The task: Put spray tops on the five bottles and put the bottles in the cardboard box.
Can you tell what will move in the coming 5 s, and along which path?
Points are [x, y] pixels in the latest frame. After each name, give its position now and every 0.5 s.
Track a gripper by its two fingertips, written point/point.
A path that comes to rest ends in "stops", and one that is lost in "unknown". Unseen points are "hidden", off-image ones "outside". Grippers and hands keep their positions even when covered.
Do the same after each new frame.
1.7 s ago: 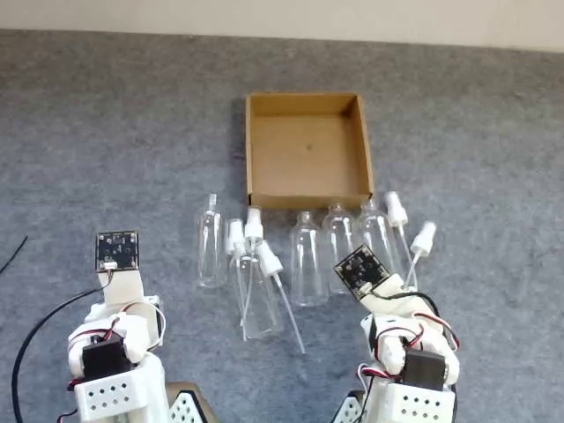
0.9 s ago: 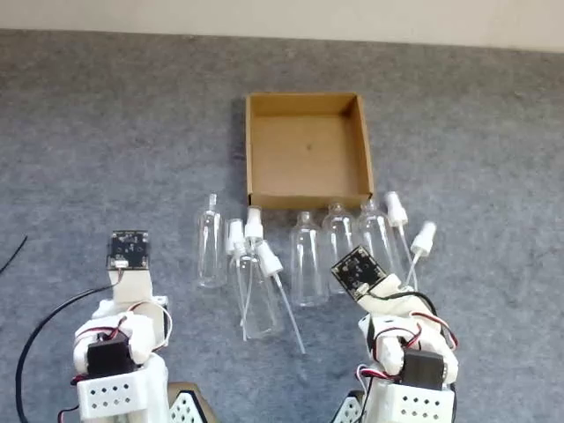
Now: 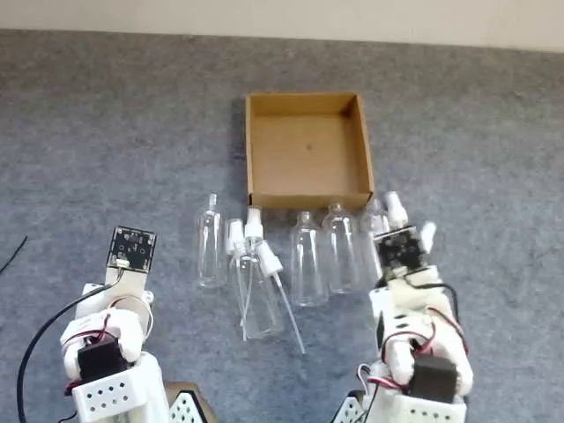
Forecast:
clear plastic bottle: [378, 248] [376, 249] [375, 249] [374, 249] [405, 248] [444, 247] [475, 246] [473, 243] stops
left gripper: [116, 298]/[132, 300] [116, 298]/[132, 300] [116, 298]/[132, 300] [116, 298]/[132, 300] [116, 298]/[132, 300] [116, 297]/[133, 300] [114, 294]/[132, 298] [104, 280]/[125, 286] [136, 234]/[161, 243] [233, 214]/[260, 223] [249, 231]/[278, 238]
right gripper: [388, 284]/[409, 279] [391, 244]/[420, 241] [384, 226]/[417, 223] [361, 240]/[395, 237] [388, 240]/[421, 241] [427, 238]/[459, 243] [458, 236]/[489, 244] [456, 233]/[486, 241] [456, 232]/[486, 240] stops

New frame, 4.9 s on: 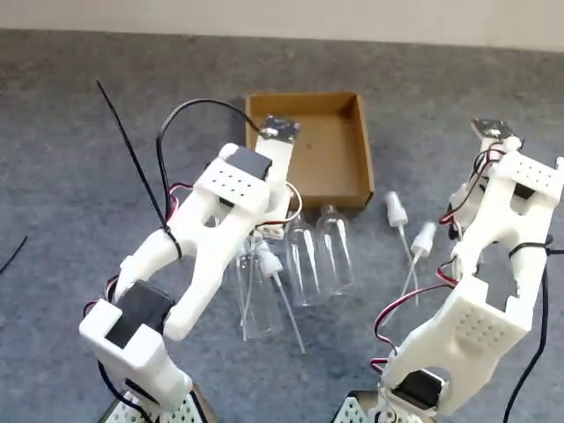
clear plastic bottle: [473, 240] [476, 241] [479, 242] [480, 242] [476, 240] [468, 233] [464, 231] [468, 238] [471, 245] [464, 249] [463, 250]
clear plastic bottle: [335, 251] [340, 250] [344, 250] stops
clear plastic bottle: [302, 260] [307, 259] [313, 258] stops
clear plastic bottle: [256, 292] [257, 295] [258, 298] [253, 301] [249, 304] [250, 307] [244, 307] stops
white spray top with tube: [277, 280] [279, 280] [280, 280] [277, 278] [265, 252] [242, 199] [212, 189] [197, 208] [182, 227] [185, 244] [185, 247]
left gripper: [248, 229]/[277, 236] [253, 238]/[282, 245] [258, 247]/[287, 254] [265, 250]/[289, 257] [264, 226]/[282, 234] [244, 175]/[262, 182] [213, 166]/[234, 172] [199, 184]/[221, 192] [185, 203]/[209, 213] [191, 214]/[214, 226] [192, 217]/[215, 229]
right gripper: [457, 228]/[488, 236] [460, 229]/[491, 237] [463, 230]/[493, 238] [464, 231]/[494, 239] [460, 226]/[491, 234] [453, 216]/[483, 223] [449, 216]/[480, 223] [454, 221]/[485, 229] [460, 226]/[491, 234] [450, 236]/[482, 242] [448, 240]/[480, 247]

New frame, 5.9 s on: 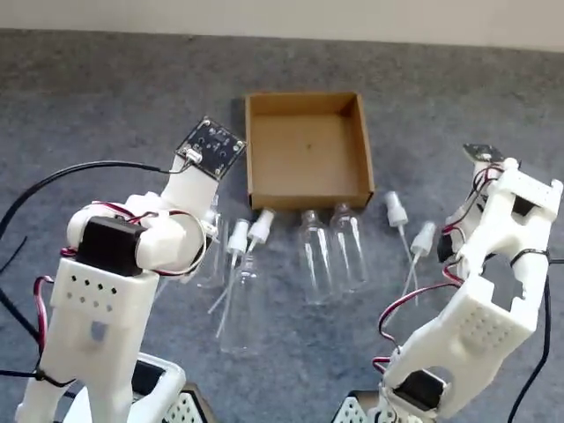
clear plastic bottle: [465, 252] [423, 234] [381, 216] [323, 233] [321, 238] stops
white spray top with tube: [185, 247] [192, 195] [199, 143] [315, 93] [351, 110] [349, 129] [340, 119] [343, 116] [346, 129] [338, 155] [317, 189]
left gripper: [192, 217]/[215, 229] [192, 170]/[222, 180] [192, 123]/[229, 130] [306, 63]/[347, 79] [346, 79]/[389, 99] [346, 103]/[384, 119] [333, 93]/[372, 109] [337, 89]/[377, 105] [340, 104]/[378, 120] [331, 134]/[365, 149] [308, 168]/[340, 182]
right gripper: [448, 246]/[479, 254] [402, 224]/[440, 224] [357, 203]/[401, 194] [294, 215]/[342, 198] [292, 227]/[339, 207] [292, 227]/[339, 207] [292, 227]/[339, 207] [292, 227]/[339, 207] [292, 228]/[339, 207] [292, 229]/[339, 204] [293, 227]/[339, 197]

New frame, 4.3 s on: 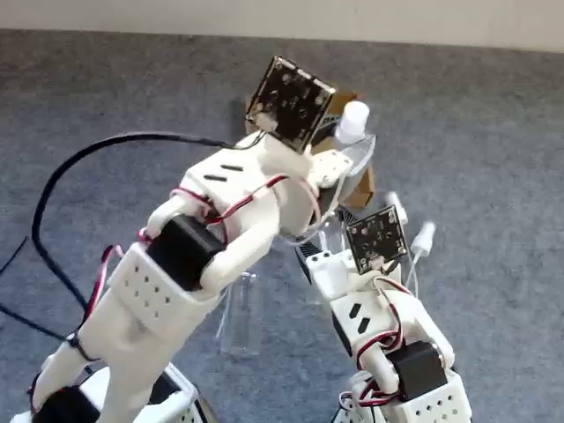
clear plastic bottle: [321, 238] [321, 238] [321, 237] [321, 236] [321, 236] [322, 236] [323, 236] [306, 199] [289, 163] [283, 157] [281, 150]
white spray top with tube: [346, 142] [326, 175] [318, 190] [318, 190] [319, 190] [321, 190] [323, 190] [307, 149] [291, 108] [285, 105] [283, 106]
left gripper: [340, 120]/[375, 136] [318, 154]/[350, 169] [305, 169]/[340, 186] [279, 144]/[311, 156] [273, 130]/[301, 137] [290, 136]/[316, 142] [307, 141]/[330, 146] [285, 168]/[306, 173] [263, 195]/[282, 201] [247, 196]/[267, 203] [219, 194]/[240, 201]
right gripper: [292, 229]/[339, 207] [293, 228]/[339, 200] [292, 218]/[339, 194] [291, 210]/[338, 192] [291, 211]/[338, 192] [292, 212]/[339, 192] [293, 214]/[339, 192] [279, 179]/[326, 160] [265, 144]/[312, 127] [258, 138]/[306, 124] [257, 132]/[302, 121]

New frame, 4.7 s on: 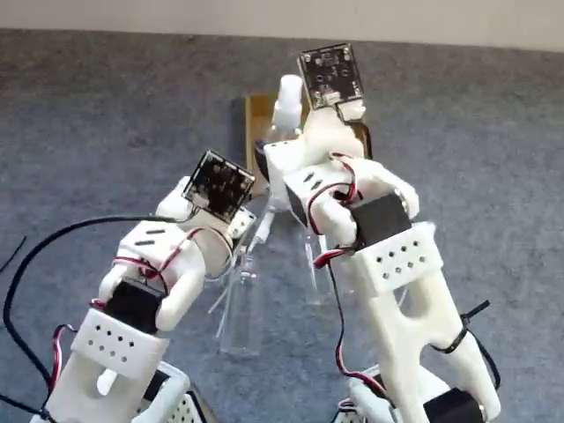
clear plastic bottle: [283, 162] [279, 141] [276, 120] [274, 107] stops
clear plastic bottle: [348, 249] [348, 249] [348, 249] [348, 249] [348, 249] [348, 249] [348, 249] [348, 249] [352, 250] [363, 254] [372, 257]
white spray top with tube: [285, 114] [281, 101] [277, 89] [274, 81] stops
left gripper: [242, 189]/[264, 197] [203, 197]/[224, 203] [163, 205]/[184, 208] [139, 210]/[160, 211] [139, 210]/[160, 211] [139, 210]/[160, 211] [139, 210]/[160, 211] [139, 210]/[160, 211] [139, 210]/[161, 211] [140, 210]/[161, 211] [153, 209]/[175, 212]
right gripper: [257, 143]/[305, 130] [257, 124]/[300, 114] [256, 106]/[295, 98] [256, 94]/[293, 87] [258, 91]/[296, 83] [260, 88]/[299, 80] [278, 92]/[321, 82] [339, 120]/[381, 115] [338, 229]/[375, 226] [346, 238]/[382, 235] [369, 246]/[404, 245]

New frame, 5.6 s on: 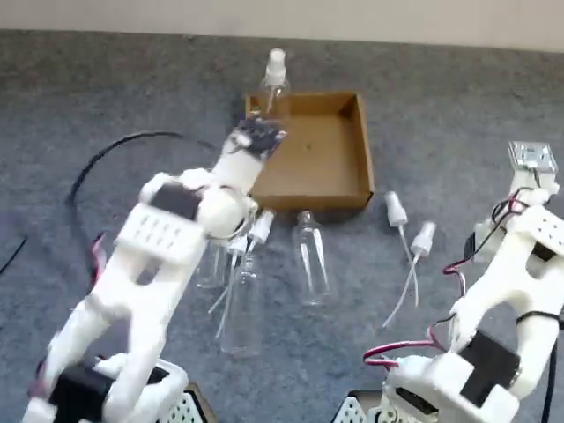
clear plastic bottle: hidden hidden hidden hidden hidden hidden hidden [489, 264] [479, 236] [446, 214] [346, 214]
white spray top with tube: [249, 247] [249, 247] [248, 247] [248, 247] [248, 246] [250, 235] [245, 210] [236, 213] [235, 215] [226, 209] [196, 178]
left gripper: [227, 204]/[251, 217] [234, 210]/[257, 223] [241, 216]/[263, 229] [248, 221]/[269, 234] [251, 223]/[269, 236] [256, 214]/[272, 226] [257, 187]/[274, 198] [253, 191]/[271, 204] [251, 193]/[269, 206] [237, 188]/[258, 200] [189, 160]/[222, 174]
right gripper: [474, 250]/[504, 260] [473, 254]/[503, 264] [472, 257]/[502, 268] [471, 261]/[501, 271] [474, 263]/[503, 273] [476, 263]/[505, 274] [478, 249]/[507, 260] [467, 257]/[498, 266] [459, 222]/[492, 229] [427, 197]/[464, 198] [321, 208]/[368, 192]

